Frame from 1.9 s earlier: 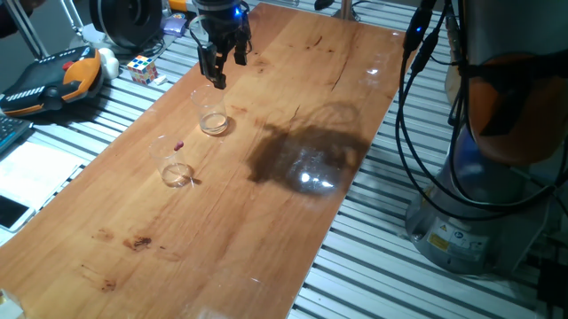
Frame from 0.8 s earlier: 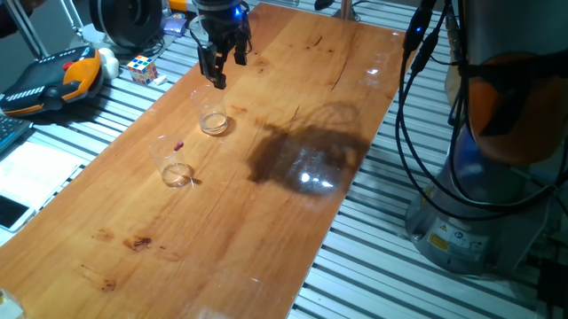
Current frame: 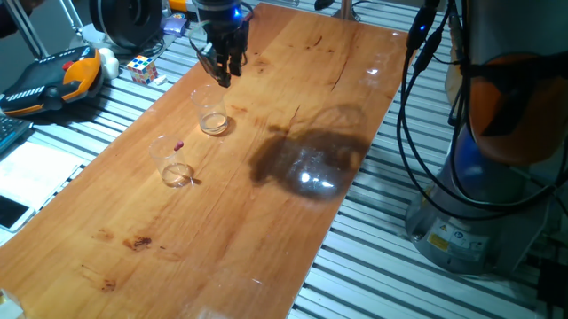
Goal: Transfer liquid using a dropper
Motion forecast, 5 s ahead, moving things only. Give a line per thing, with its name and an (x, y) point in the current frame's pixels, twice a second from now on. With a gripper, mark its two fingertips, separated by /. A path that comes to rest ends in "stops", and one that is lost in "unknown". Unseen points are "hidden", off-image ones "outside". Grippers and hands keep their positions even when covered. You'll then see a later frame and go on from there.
gripper: (226, 85)/(235, 76) (229, 82)/(229, 82) (224, 90)/(224, 90) (218, 100)/(218, 100) (213, 112)/(213, 112) (207, 117)/(207, 117) (202, 121)/(203, 121) (200, 124)/(200, 124) (197, 127)/(197, 127) stops

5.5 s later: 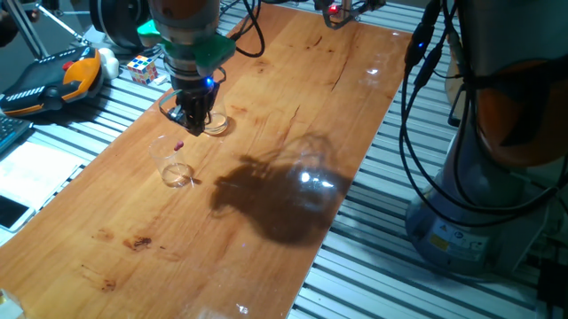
gripper: (197, 131)/(197, 131) (197, 131)/(197, 131) (195, 132)/(196, 131) (184, 141)/(195, 131) (181, 146)/(192, 136) (180, 146)/(191, 136) (180, 145)/(190, 134) (178, 149)/(189, 139) (178, 152)/(188, 142) stops

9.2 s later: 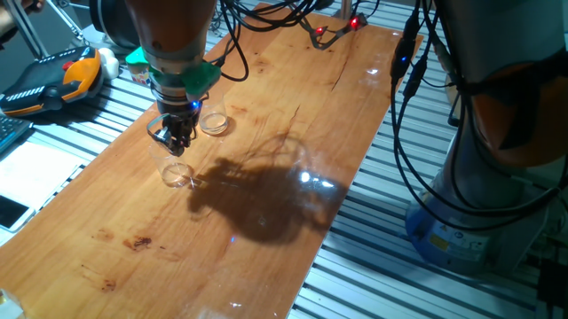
clear dropper with purple bulb: (173, 155) (173, 155) (173, 155) (174, 156) (174, 156) (175, 157) (175, 157) (175, 157) (174, 152) (173, 148) (174, 142)
gripper: (177, 151)/(183, 145) (177, 151)/(183, 145) (178, 150)/(183, 145) (179, 150)/(182, 146) (179, 149)/(182, 147) (180, 148)/(181, 147) (180, 148)/(181, 147) (180, 148)/(181, 147) (180, 146)/(180, 145) (178, 137)/(179, 137) (179, 128)/(180, 127)

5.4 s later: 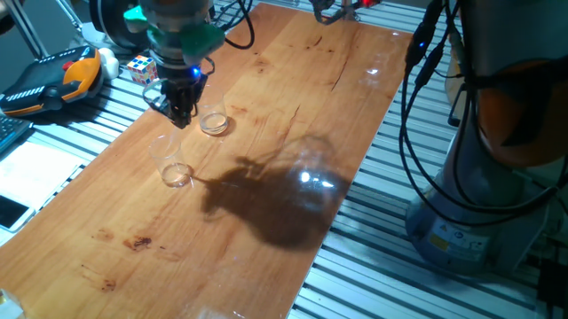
clear dropper with purple bulb: (176, 136) (177, 134) (177, 135) (178, 124) (182, 108) (193, 95) (198, 91) (203, 87) (206, 82) (209, 77) (209, 78)
gripper: (182, 123)/(183, 122) (184, 122)/(184, 122) (183, 122)/(184, 122) (184, 113)/(185, 113) (190, 95)/(191, 94) (201, 80)/(202, 80) (209, 75)/(210, 75) (210, 75)/(211, 75) (210, 74)/(211, 73) (215, 61)/(216, 60) (213, 67)/(214, 67)

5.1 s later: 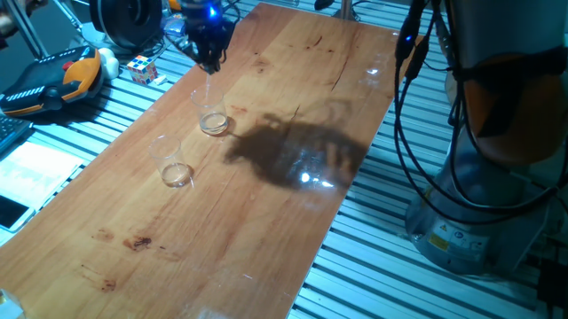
clear dropper with purple bulb: (209, 81) (207, 90) (207, 96) (207, 100) (207, 104) (207, 107) stops
gripper: (213, 70)/(214, 69) (211, 81)/(211, 80) (210, 85)/(211, 85) (211, 90)/(211, 89) (211, 93)/(212, 93) (211, 97)/(212, 96) stops

